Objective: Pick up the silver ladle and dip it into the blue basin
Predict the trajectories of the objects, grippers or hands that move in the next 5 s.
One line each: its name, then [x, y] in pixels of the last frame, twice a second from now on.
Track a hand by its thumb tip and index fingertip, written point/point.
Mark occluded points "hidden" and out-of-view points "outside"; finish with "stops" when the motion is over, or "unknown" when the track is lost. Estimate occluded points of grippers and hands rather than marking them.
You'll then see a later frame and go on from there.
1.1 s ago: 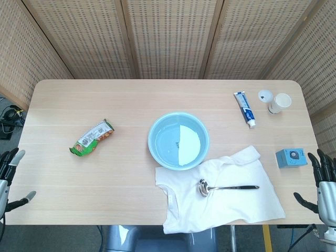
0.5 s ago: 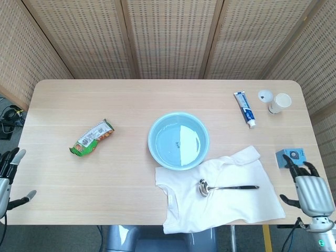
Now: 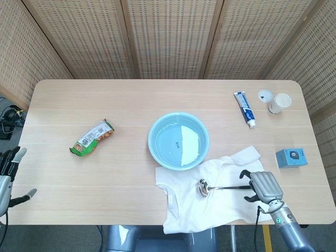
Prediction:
silver ladle: [228, 188] [228, 188] [228, 188] [228, 188] [228, 188] [227, 187] [225, 186] [222, 182] [219, 163] [209, 136] [204, 128]
left robot hand: [36, 190]/[26, 150] [36, 191]/[26, 150] [34, 190]/[23, 149] [33, 189]/[21, 149] [32, 189]/[20, 149] [32, 189]/[19, 148] [32, 189]/[18, 148] [32, 188]/[19, 148] [31, 187]/[19, 146] [30, 184]/[17, 144] [28, 182]/[15, 142]
right robot hand: [245, 197]/[240, 177] [238, 193]/[238, 182] [239, 191]/[240, 182] [239, 191]/[239, 183] [239, 190]/[240, 185] [240, 188]/[240, 185] [240, 186]/[240, 182] [238, 180]/[237, 176] [235, 159]/[233, 154] [222, 129]/[220, 124] [210, 123]/[206, 119]

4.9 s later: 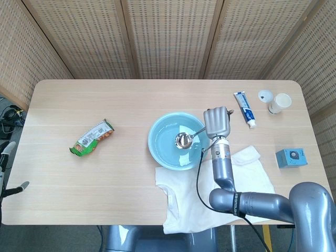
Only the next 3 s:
silver ladle: [204, 129] [203, 123] [202, 126] [199, 134] [196, 139] [204, 134] [207, 130]
right robot hand: [210, 124]/[207, 120] [206, 119]/[203, 115] [207, 124]/[204, 117] [206, 130]/[205, 124] [203, 134]/[200, 129] [211, 130]/[208, 125] [215, 126]/[212, 121]

